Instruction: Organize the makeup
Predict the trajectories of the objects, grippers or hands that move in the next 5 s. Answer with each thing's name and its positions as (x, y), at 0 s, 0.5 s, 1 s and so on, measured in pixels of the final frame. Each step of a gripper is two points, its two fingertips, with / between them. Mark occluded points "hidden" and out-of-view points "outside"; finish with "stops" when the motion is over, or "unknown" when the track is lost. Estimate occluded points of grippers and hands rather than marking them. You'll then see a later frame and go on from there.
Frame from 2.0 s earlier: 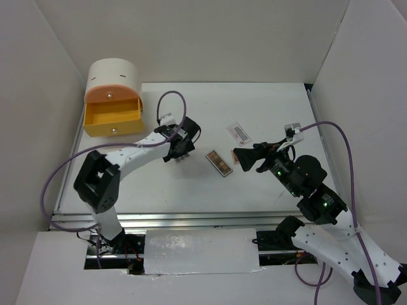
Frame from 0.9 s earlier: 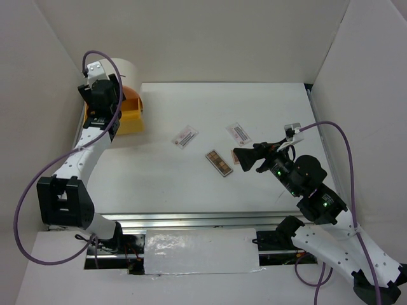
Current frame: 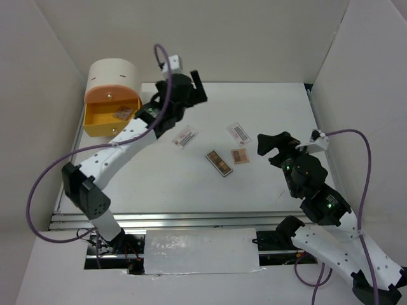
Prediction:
long brown eyeshadow palette: (219, 163) (219, 163) (219, 163) (208, 156) (142, 106) (129, 111) (116, 115) (108, 119) stops
robot's left gripper: (178, 96)/(201, 89) (206, 155)/(226, 149) (207, 161)/(224, 154) (205, 160)/(216, 155) (128, 101)/(140, 91) (83, 106)/(89, 93) (92, 111)/(98, 91) (145, 84)/(161, 68) (224, 150)/(244, 149) (229, 153)/(248, 152) (229, 154)/(246, 153)
robot's right gripper: (260, 133)/(279, 143) (281, 133)/(298, 146) (273, 138)/(292, 147) (272, 138)/(290, 147) (269, 138)/(287, 145) (263, 138)/(281, 144) (254, 139)/(274, 144) (256, 129)/(276, 139) (288, 129)/(305, 145) (281, 135)/(299, 148) (279, 137)/(297, 149)

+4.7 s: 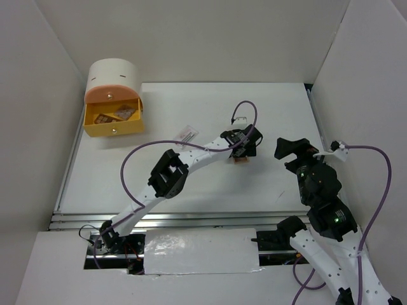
square peach eyeshadow palette: (240, 156) (230, 162) (218, 169) (212, 172) (212, 172) (212, 172) hidden hidden hidden (120, 115) (120, 115)
robot's left gripper: (229, 154)/(249, 153) (229, 155)/(244, 153) (206, 164)/(222, 164) (188, 155)/(203, 154) (203, 167)/(224, 168) (201, 172)/(221, 172) (198, 161)/(214, 161) (126, 91)/(144, 85) (102, 103)/(120, 97) (98, 104)/(120, 96) (109, 145)/(113, 140)
robot's right gripper: (280, 137)/(297, 149) (284, 139)/(301, 150) (281, 140)/(298, 150) (278, 139)/(295, 149) (276, 138)/(293, 148) (276, 138)/(293, 148) (275, 139)/(292, 148) (271, 139)/(288, 147) (269, 138)/(286, 146) stops

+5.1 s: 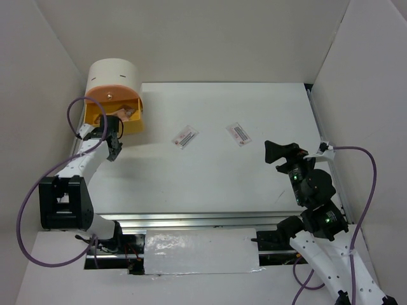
yellow drawer: (114, 118) (114, 117) (115, 111) (114, 106) stops
robot's left gripper: (112, 156)/(114, 153) (109, 139)/(112, 133) (108, 127)/(111, 119) (105, 119)/(109, 111) (103, 115)/(107, 107) (106, 115)/(110, 107) (112, 136)/(116, 121) (112, 123)/(115, 110) (115, 123)/(117, 113) (115, 119)/(117, 113) (115, 119)/(116, 115)
robot's right gripper: (267, 139)/(284, 147) (266, 139)/(283, 147) (263, 140)/(281, 146) (261, 139)/(278, 146) (259, 139)/(276, 146) (259, 140)/(276, 146) (258, 141)/(275, 146) stops

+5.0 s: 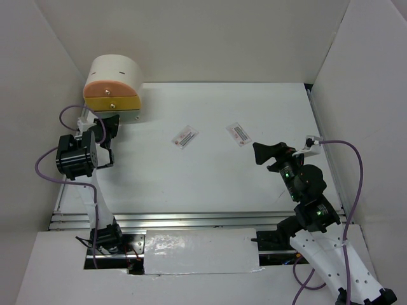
yellow drawer: (113, 104) (112, 106) (112, 110) (112, 110) (111, 111) stops
pale green drawer: (114, 116) (115, 120) (115, 125) (114, 125) (114, 128) (114, 130) stops
cream rounded makeup organizer: (113, 87) (113, 89) (113, 92) (113, 92) (112, 94) stops
robot's left gripper: (115, 119)/(116, 115) (115, 127)/(116, 123) (115, 131)/(116, 127) (114, 134)/(115, 129) (114, 139)/(115, 134) (113, 143)/(114, 138) (113, 148)/(114, 141) (114, 158)/(120, 141) (154, 102)/(173, 98) (175, 117)/(193, 123) (181, 135)/(196, 143)

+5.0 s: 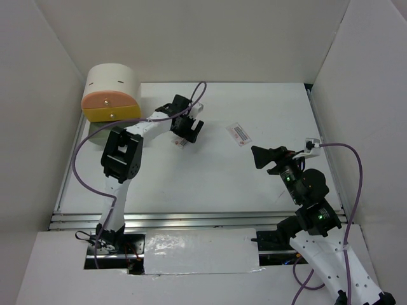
clear false eyelash box: (185, 137) (187, 138) (186, 136) hidden (117, 132) (112, 122) (120, 128) hidden (124, 128) stops
robot's left gripper: (180, 133)/(195, 141) (183, 138)/(195, 144) (172, 125)/(187, 129) (109, 117)/(126, 108) (116, 137)/(119, 121) (113, 129)/(111, 113) (113, 131)/(109, 112) (128, 116)/(131, 97) (167, 133)/(187, 123) (142, 155)/(164, 153) (143, 158)/(165, 157)
robot's right gripper: (253, 144)/(269, 148) (253, 145)/(269, 148) (253, 145)/(270, 147) (255, 145)/(271, 147) (254, 146)/(270, 148) (254, 146)/(269, 148) (253, 147)/(268, 149) (253, 146)/(269, 148) (238, 135)/(258, 140) (229, 137)/(247, 133) (235, 136)/(253, 131)

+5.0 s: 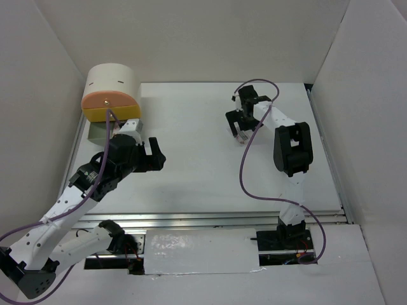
clear false eyelash box: (238, 134) (238, 134) (238, 134) (235, 135) (201, 147) (185, 152) (183, 143) (175, 140) (141, 130) (122, 129) (116, 130)
robot's left gripper: (142, 158)/(165, 157) (144, 157)/(167, 157) (144, 157)/(167, 157) (141, 156)/(164, 154) (150, 146)/(169, 137) (166, 143)/(181, 134) (174, 141)/(180, 138) (172, 138)/(175, 136) (131, 128)/(134, 124) (113, 130)/(114, 124) (105, 130)/(106, 119)
robot's right gripper: (235, 136)/(252, 130) (235, 142)/(251, 136) (236, 140)/(248, 136) (234, 141)/(245, 137) (202, 155)/(212, 146) (189, 163)/(195, 151) (186, 155)/(193, 143) (183, 154)/(190, 141) (194, 153)/(207, 135) (197, 155)/(211, 138) (197, 156)/(209, 139)

